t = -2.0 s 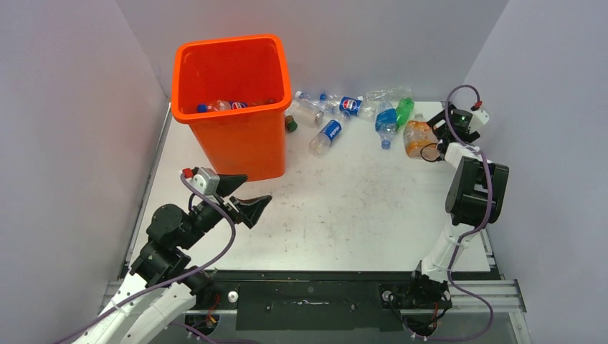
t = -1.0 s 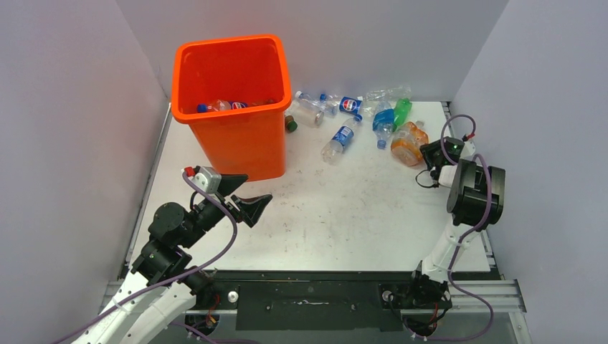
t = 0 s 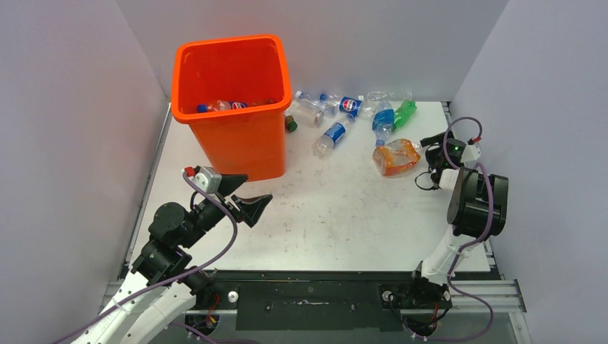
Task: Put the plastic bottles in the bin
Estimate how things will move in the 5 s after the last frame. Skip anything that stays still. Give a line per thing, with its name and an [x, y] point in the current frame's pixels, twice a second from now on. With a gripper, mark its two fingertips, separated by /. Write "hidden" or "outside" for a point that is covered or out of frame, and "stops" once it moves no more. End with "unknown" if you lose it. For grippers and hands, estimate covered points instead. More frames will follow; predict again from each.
large orange-labelled bottle: [397, 157] [397, 157] [393, 158] [375, 156] [352, 200] [344, 227] [339, 234] [334, 230] [325, 215] stops
robot's left gripper: [249, 175]/[272, 194] [251, 175]/[274, 193] [250, 175]/[274, 193] [245, 174]/[269, 192] [270, 171]/[285, 193] [320, 209]/[325, 233] [333, 216]/[338, 235] [333, 217]/[335, 225] [323, 201]/[325, 211] [316, 188]/[324, 214] [308, 149]/[325, 171]
robot's right gripper: [425, 140]/[434, 162] [422, 133]/[427, 152] [416, 146]/[417, 153] [409, 133]/[411, 140] [361, 161]/[366, 160] [344, 193]/[345, 185] [334, 202]/[334, 194] [329, 209]/[335, 186] [336, 224]/[338, 198] [333, 220]/[333, 210] [331, 218]/[332, 208]

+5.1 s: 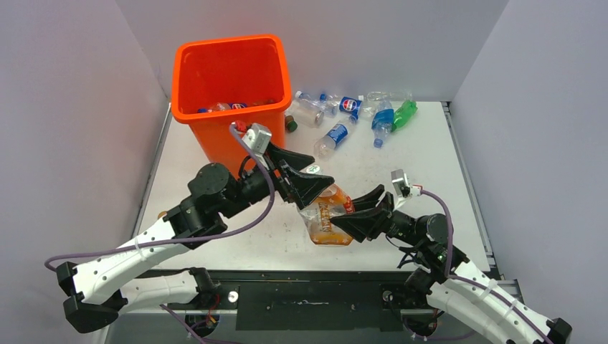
large orange-labelled bottle: [326, 210] [329, 208] [325, 196] [252, 90] [233, 51] [249, 67] hidden hidden hidden hidden hidden
robot's left gripper: [314, 158]/[333, 177] [320, 169]/[332, 180] [319, 161]/[325, 168] [187, 51]/[202, 55] [210, 31]/[221, 30] [235, 44]/[245, 44] [238, 46]/[280, 53] [250, 144]/[279, 173] [274, 192]/[293, 218] stops
robot's right gripper: [331, 217]/[332, 207] [333, 215]/[335, 205] [337, 221]/[344, 196] [365, 201]/[382, 186] [379, 191]/[398, 188] [363, 195]/[384, 193] [362, 193]/[385, 192] [363, 172]/[390, 179] [385, 155]/[404, 172] [375, 134]/[393, 149] [370, 133]/[389, 146]

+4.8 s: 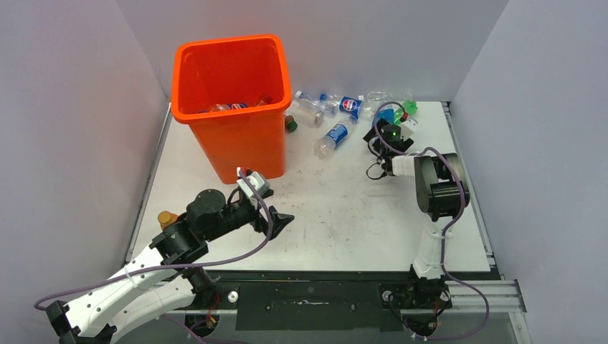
crushed clear bottle with light blue label: [384, 120] [383, 120] [383, 127] [353, 155] [329, 181] [320, 198] [318, 202] [325, 208] [332, 213] [330, 208] [330, 206]
robot's left gripper: [274, 192]/[294, 216] [275, 192]/[294, 217] [273, 191]/[292, 216] [268, 187]/[287, 213] [277, 182]/[293, 218] [312, 199]/[310, 225] [324, 194]/[319, 205] [325, 198]/[326, 206] [328, 206]/[330, 212] stops
robot's right gripper: [371, 133]/[390, 147] [373, 138]/[382, 144] [374, 148]/[380, 153] [359, 157]/[366, 160] [345, 206]/[350, 206] [345, 224]/[350, 222] [345, 228]/[349, 226] [348, 218]/[360, 208] [374, 203]/[391, 189] [376, 226]/[387, 198] [358, 224]/[359, 197]

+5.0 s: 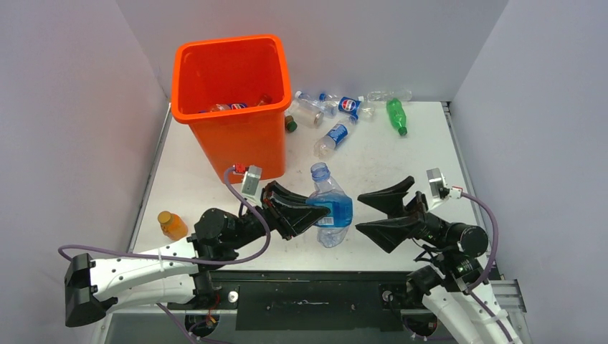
crushed clear bottle with light blue label: [330, 206] [333, 203] [327, 201] [323, 199] [321, 199] [322, 201] [323, 201] [255, 118] [218, 61] [259, 98] [265, 102]
robot's left gripper: [328, 203]/[329, 207] [329, 198]/[330, 201] [319, 196]/[320, 199] [312, 192]/[318, 208] [293, 176]/[304, 198] [308, 169]/[317, 180] [311, 167]/[319, 177] [219, 82]/[236, 89] [206, 22]/[220, 21] [225, 37]/[259, 38] [222, 120]/[256, 144]
robot's right gripper: [358, 223]/[358, 196] [329, 226]/[329, 206] [311, 236]/[311, 220] [318, 234]/[319, 219] [322, 228]/[324, 219] [323, 229]/[325, 219] [323, 239]/[331, 209] [346, 213]/[363, 190] [362, 195]/[386, 193] [363, 195]/[388, 196] [363, 155]/[388, 165]

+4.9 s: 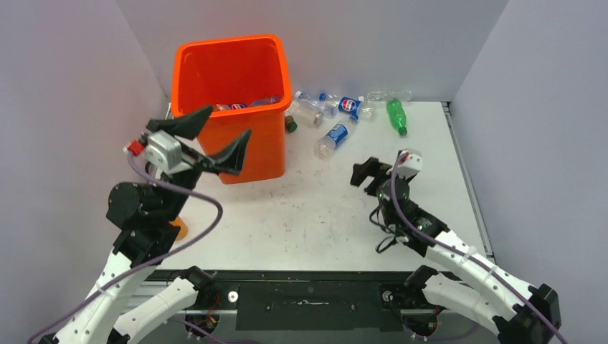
green bottle: [396, 116] [396, 116] [396, 116] [395, 115] [393, 118] [389, 125] [385, 133] [370, 146] [336, 184] [334, 201] [335, 203]
robot's left gripper: [216, 104]/[253, 126] [255, 170]/[277, 198] [245, 173]/[268, 202] [245, 172]/[269, 200] [248, 172]/[271, 200] [247, 172]/[271, 200] [243, 172]/[267, 201] [254, 175]/[275, 205] [301, 182]/[313, 218] [321, 180]/[318, 207] [328, 188]/[325, 199]
robot's right gripper: [357, 165]/[383, 173] [382, 138]/[400, 155] [391, 127]/[413, 136] [391, 125]/[413, 130] [389, 125]/[410, 128] [393, 129]/[402, 130] [375, 150]/[384, 151] [365, 163]/[374, 164] [342, 208]/[348, 205] [342, 223]/[347, 219] [343, 225]/[348, 221]

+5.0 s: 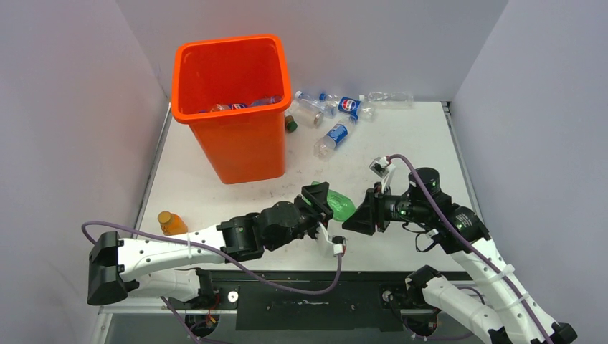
green bottle: [335, 203] [331, 204] [325, 208] [329, 198] [333, 191] [333, 195] [341, 201] [341, 201] [342, 198] [320, 168] [252, 83]
robot's left gripper: [328, 187]/[325, 199] [323, 194]/[330, 213] [331, 214]/[337, 231] [337, 205]/[344, 221] [340, 199]/[347, 215] [329, 194]/[342, 225] [305, 150]/[324, 174] [341, 176]/[353, 189] [342, 173]/[352, 183] [343, 173]/[349, 179] [258, 79]/[269, 83]
robot's right gripper: [343, 226]/[348, 220] [365, 211]/[378, 188] [362, 209]/[370, 182] [342, 202]/[343, 178] [325, 208]/[327, 189] [325, 203]/[328, 193] [333, 209]/[339, 197] [333, 209]/[339, 197] [333, 209]/[339, 196] [330, 216]/[343, 190] [351, 206]/[368, 185]

